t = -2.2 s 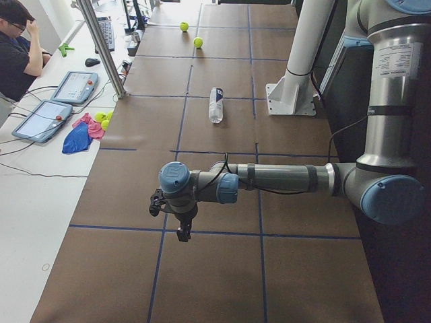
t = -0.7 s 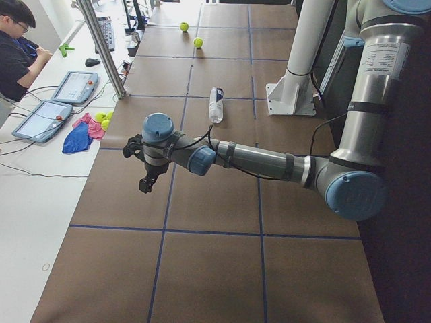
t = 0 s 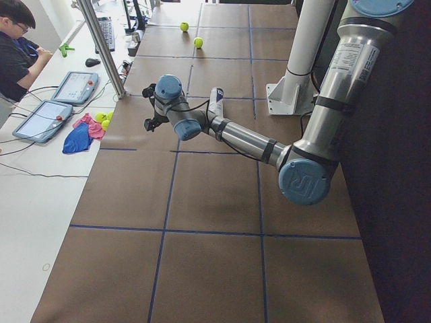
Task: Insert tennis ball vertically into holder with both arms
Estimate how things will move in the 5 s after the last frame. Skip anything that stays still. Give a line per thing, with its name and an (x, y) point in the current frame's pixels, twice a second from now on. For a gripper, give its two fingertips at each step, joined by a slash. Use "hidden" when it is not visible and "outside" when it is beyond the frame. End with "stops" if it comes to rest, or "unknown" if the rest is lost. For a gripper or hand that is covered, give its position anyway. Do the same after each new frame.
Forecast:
robot's left gripper: (153, 131)/(171, 123) (173, 97)/(190, 93) (196, 88)/(211, 86) (204, 81)/(219, 82) (210, 84)/(225, 86) (210, 87)/(225, 88) (210, 91)/(225, 92) (210, 96)/(224, 98) (211, 98)/(224, 99) (210, 100)/(223, 101) (209, 95)/(220, 97)

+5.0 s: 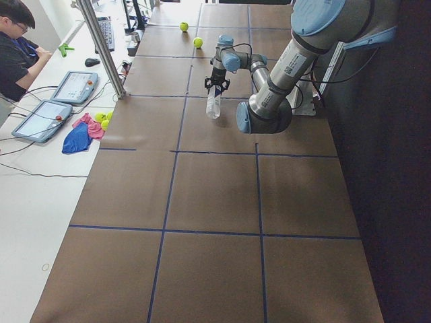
clear tennis ball can: (214, 102) (210, 83) (206, 64) (202, 53) (200, 57) (202, 66) (204, 76) (206, 82) stops
robot's left gripper: (209, 94)/(220, 96) (199, 69)/(211, 69) (195, 43)/(207, 42) (196, 37)/(208, 34) (194, 47)/(206, 44) (196, 63)/(208, 60) (198, 72)/(211, 67) (197, 73)/(210, 67) (197, 74)/(210, 69) stops
robot's right gripper: (207, 6)/(205, 0) (207, 6)/(205, 0) (207, 6)/(205, 0) (207, 6)/(205, 0) (207, 6)/(205, 0) (207, 6)/(204, 0) (206, 6)/(204, 0) (205, 7)/(202, 2) (202, 16)/(198, 11) (198, 26)/(194, 21) (195, 41)/(191, 35)

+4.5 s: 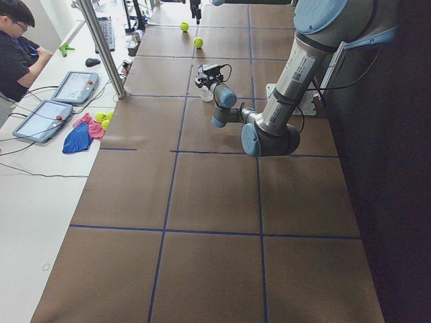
yellow tennis ball: (198, 42) (198, 42) (198, 42) (198, 42) (197, 39) (195, 37) (196, 37) (200, 45) (204, 52) (205, 56) (206, 63)
robot's right gripper: (198, 27)/(194, 22) (195, 41)/(191, 35) (198, 47)/(194, 41) (199, 50)/(196, 45) (196, 48)/(194, 43) (193, 43)/(192, 38) (194, 43)/(195, 39) (199, 49)/(201, 44) (202, 60)/(204, 54) (203, 65)/(205, 59) (203, 67)/(205, 61)

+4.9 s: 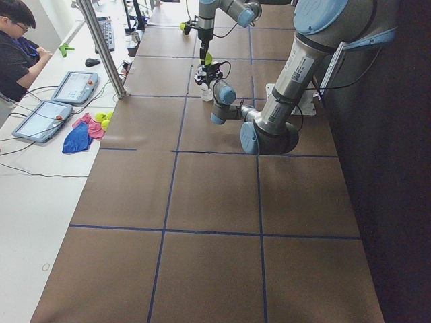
yellow tennis ball: (206, 59) (206, 73) (207, 86) (207, 95) stops
robot's right gripper: (203, 66)/(205, 60) (203, 68)/(205, 62) (201, 70)/(203, 64) (201, 69)/(203, 61) (193, 56)/(195, 47) (181, 32)/(180, 24) (181, 16)/(177, 10) (185, 20)/(180, 14) (188, 26)/(182, 20) (189, 30)/(183, 23) (189, 32)/(183, 25)

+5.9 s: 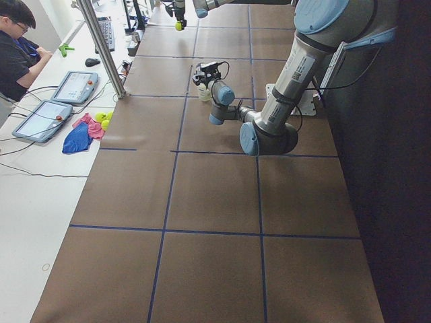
yellow tennis ball: (180, 26) (180, 28) (182, 31) (190, 37) (196, 43) (197, 50) (199, 58) (202, 70) (204, 81) hidden hidden
robot's left gripper: (195, 75)/(207, 70) (195, 75)/(208, 70) (195, 74)/(208, 70) (195, 74)/(208, 70) (196, 74)/(208, 70) (196, 74)/(208, 70) (195, 75)/(208, 70) (195, 75)/(208, 70) (195, 75)/(208, 70) (195, 70)/(209, 65) (191, 62)/(206, 57)
robot's right gripper: (183, 32)/(179, 27) (180, 31)/(177, 26) (186, 38)/(185, 33) (194, 45)/(195, 41) (198, 49)/(199, 45) (197, 57)/(198, 52) (201, 64)/(203, 58) (204, 67)/(205, 59) (204, 67)/(205, 58) (201, 57)/(201, 49) (194, 43)/(192, 35)

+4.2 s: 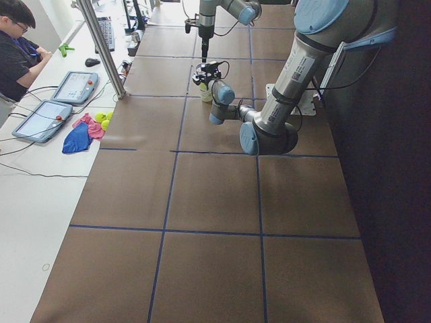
robot's left gripper: (195, 74)/(208, 69) (194, 67)/(209, 61) (186, 61)/(201, 55) (167, 68)/(182, 63) (143, 85)/(159, 83) (120, 103)/(139, 104) (120, 138)/(139, 135) (135, 176)/(152, 163) (166, 216)/(174, 194) (184, 232)/(190, 208) (189, 240)/(195, 216)
robot's right gripper: (204, 64)/(205, 56) (198, 52)/(198, 44) (190, 34)/(189, 27) (189, 13)/(185, 6) outside outside outside stops

